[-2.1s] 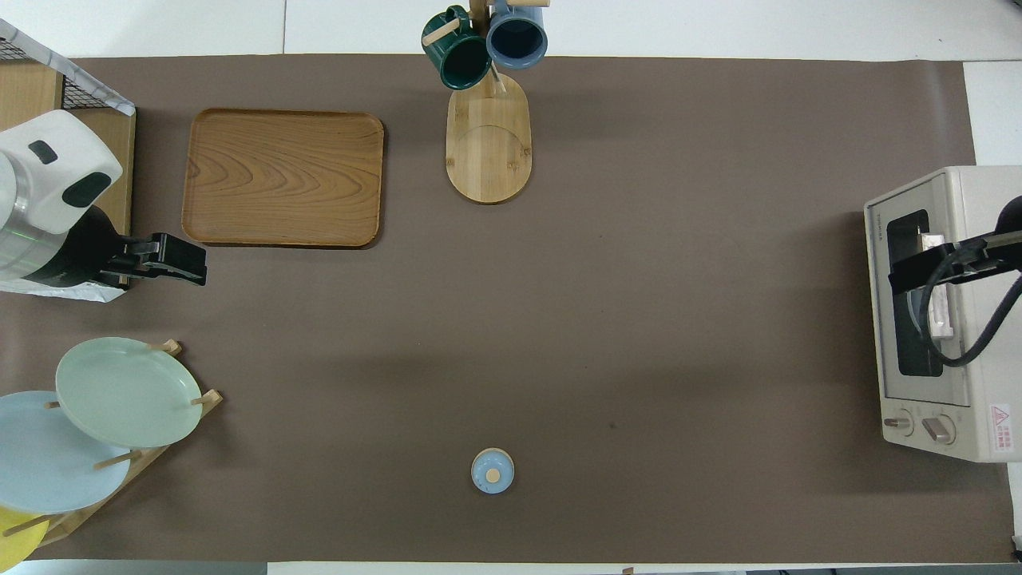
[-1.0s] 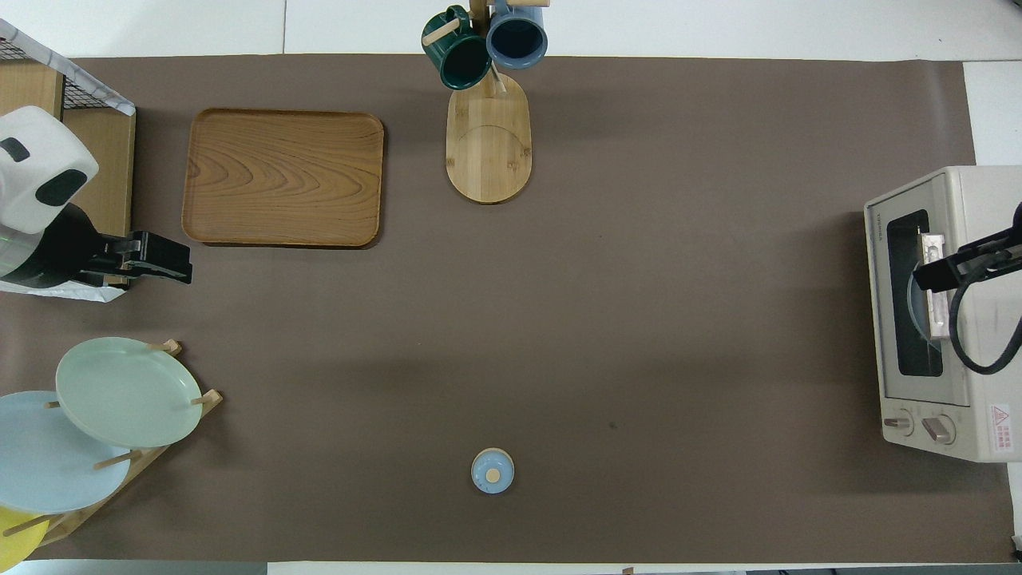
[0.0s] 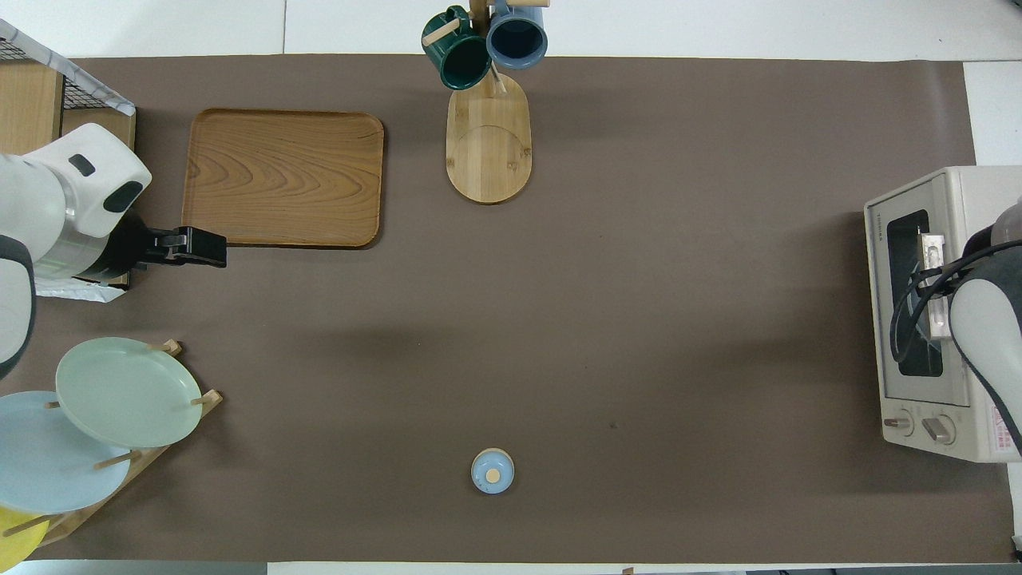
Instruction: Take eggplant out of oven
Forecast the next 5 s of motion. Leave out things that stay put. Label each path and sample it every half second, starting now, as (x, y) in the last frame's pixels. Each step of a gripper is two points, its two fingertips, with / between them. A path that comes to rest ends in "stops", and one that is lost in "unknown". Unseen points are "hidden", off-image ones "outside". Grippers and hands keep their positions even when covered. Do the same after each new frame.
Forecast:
toaster oven door: (917, 289) (917, 289) (904, 289) (876, 292) (843, 296) (829, 299) stops
light blue plate: hidden hidden hidden hidden hidden (905, 297) (905, 297) (905, 297) (899, 292) (885, 283) hidden
robot's left gripper: (216, 255)/(141, 259) (257, 265)/(189, 266) (282, 277)/(216, 276) (282, 277)/(216, 275) (281, 277)/(216, 275) (281, 277)/(216, 275) (281, 275)/(216, 274) (282, 274)/(216, 273) (287, 274)/(222, 272) (288, 270)/(223, 268) (288, 264)/(223, 264)
robot's right gripper: (934, 288)/(934, 288) (936, 290)/(936, 290) (928, 289)/(927, 290) (852, 291)/(851, 291) (781, 296)/(780, 296) (768, 302)/(768, 302) (786, 291)/(775, 293) (872, 289)/(840, 297) (845, 299)/(824, 304) (801, 299)/(799, 300) (610, 310)/(608, 310)

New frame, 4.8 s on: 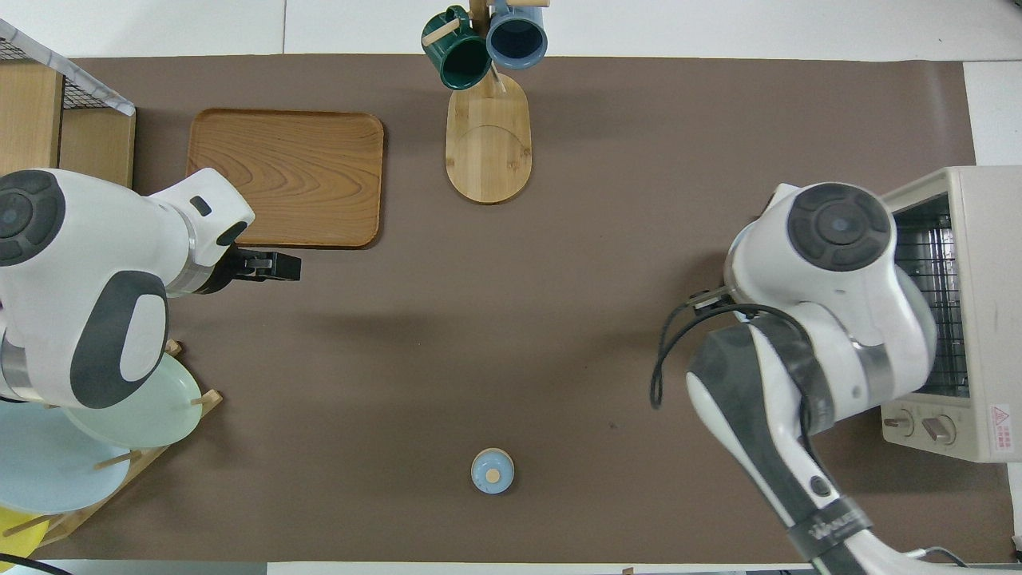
toaster oven door: (827, 300) (827, 300) (827, 300) (827, 300) (827, 300) (827, 300) (827, 300) (828, 300) (872, 294) (911, 289) (917, 289)
light blue plate: hidden (596, 303) (508, 340) stops
dark purple eggplant: hidden (618, 292) (530, 332) (530, 332) (530, 332) (530, 332) (530, 332) (530, 332) (529, 330) (503, 303) (365, 224)
robot's left gripper: (288, 268)/(222, 266) (286, 259)/(220, 259) (276, 232)/(210, 235) (278, 231)/(212, 236) (340, 242)/(275, 250) (501, 290)/(442, 299) (560, 323)/(505, 329) (551, 323)/(511, 328) (545, 324)/(514, 329) (515, 294)/(493, 299) (343, 193)/(319, 200)
robot's right gripper: (700, 298)/(699, 299) (509, 314)/(507, 314) (458, 346)/(457, 346) (500, 319)/(466, 322) (658, 263)/(656, 263) (709, 288)/(708, 288) (746, 293)/(745, 293) (768, 300)/(767, 300) (785, 291)/(784, 292) (921, 278)/(920, 279) (959, 298)/(959, 298)

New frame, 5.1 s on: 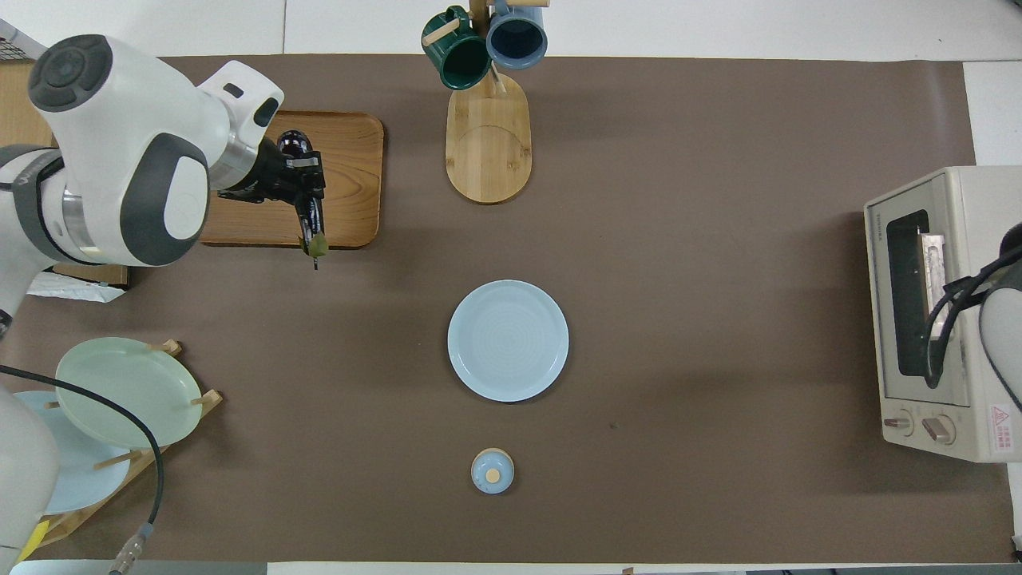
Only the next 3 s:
dark purple eggplant: (305, 193) (276, 185) stops
robot's left gripper: (307, 188)/(284, 193) (290, 173)/(268, 176) (282, 172)/(260, 174) (288, 160)/(231, 164) (190, 151)/(116, 159) (128, 242)/(37, 253) (163, 263)/(80, 275)
robot's right gripper: (979, 292)/(975, 293) (987, 290)/(949, 300) (979, 285)/(893, 302) (993, 281)/(906, 294) (1001, 280)/(914, 291) stops

